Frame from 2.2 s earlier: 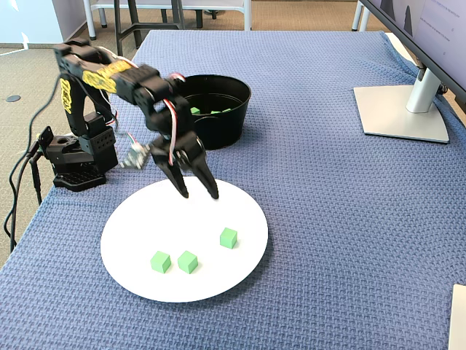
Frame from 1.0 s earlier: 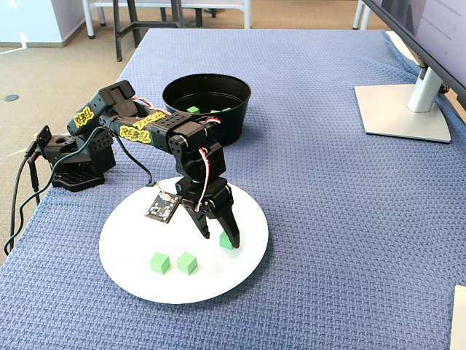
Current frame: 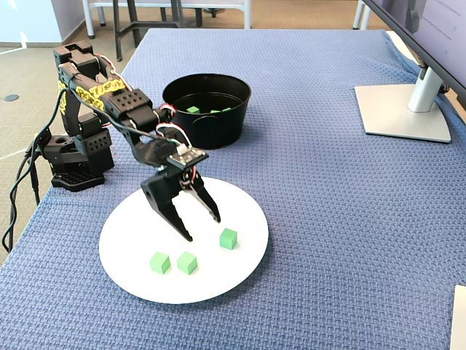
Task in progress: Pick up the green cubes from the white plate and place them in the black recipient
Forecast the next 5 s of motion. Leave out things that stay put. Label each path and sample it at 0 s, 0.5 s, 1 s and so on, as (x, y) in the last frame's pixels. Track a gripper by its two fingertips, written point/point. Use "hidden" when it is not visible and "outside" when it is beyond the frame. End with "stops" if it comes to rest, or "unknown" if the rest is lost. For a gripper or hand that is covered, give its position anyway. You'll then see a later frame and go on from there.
green cube: (229, 238) (229, 238) (220, 236) (217, 234) (217, 233) (216, 233) (216, 233) (216, 230) (214, 224) (213, 217) (214, 167)
gripper: (195, 241)/(212, 230) (226, 249)/(244, 233) (240, 239)/(251, 226) (232, 239)/(244, 226) (222, 235)/(235, 222) (216, 239)/(229, 226) (210, 241)/(223, 229) (211, 245)/(222, 234) (211, 246)/(213, 243) (211, 228)/(213, 226) (217, 126)/(219, 124)

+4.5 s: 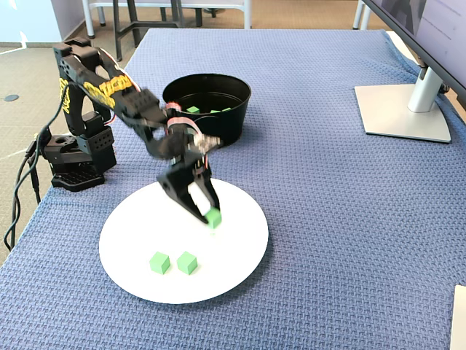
green cube: (213, 217) (214, 167) (215, 117) (216, 87) hidden hidden hidden hidden hidden hidden hidden
gripper: (211, 228)/(213, 226) (217, 126)/(219, 124) (223, 90)/(225, 88) (214, 91)/(223, 82) (231, 106)/(249, 89) (190, 172)/(200, 169) (153, 206)/(160, 208) (148, 230)/(147, 239) (153, 248)/(150, 258) (173, 239)/(172, 249) (161, 255)/(155, 265)

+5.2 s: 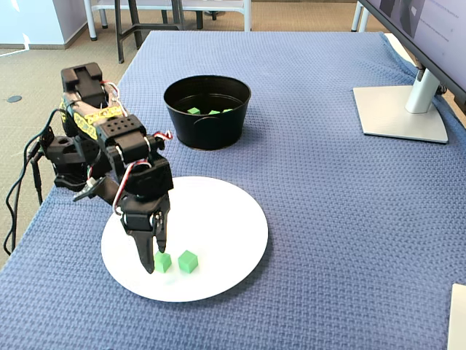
green cube: (161, 262) (161, 262) (161, 254) (178, 207) (205, 137) (221, 96) hidden hidden hidden hidden hidden
gripper: (162, 255)/(156, 266) (170, 251)/(166, 264) (168, 251)/(167, 254) (184, 207)/(185, 208) (229, 130)/(232, 128) (209, 89)/(211, 88) (211, 94)/(230, 77) (218, 165)/(219, 164) (196, 217)/(203, 211) (173, 248)/(184, 239) (162, 275)/(176, 264)

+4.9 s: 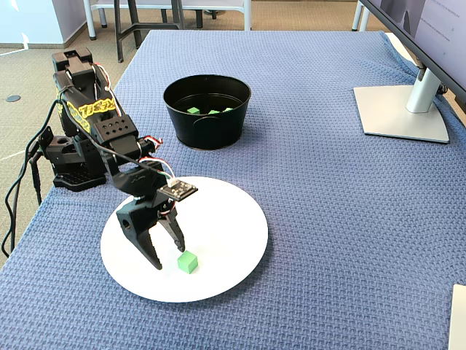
green cube: (188, 262) (189, 263) (189, 263) (189, 263) (189, 263) (187, 264) (187, 241) (198, 159) (204, 101) hidden hidden
gripper: (163, 271)/(176, 261) (168, 279)/(185, 267) (173, 275)/(189, 262) (181, 273)/(197, 260) (185, 279)/(199, 268) (184, 279)/(188, 277) (186, 261)/(189, 259) (197, 171)/(200, 170) (207, 95)/(209, 93) (212, 101)/(217, 96) (205, 91)/(215, 79)

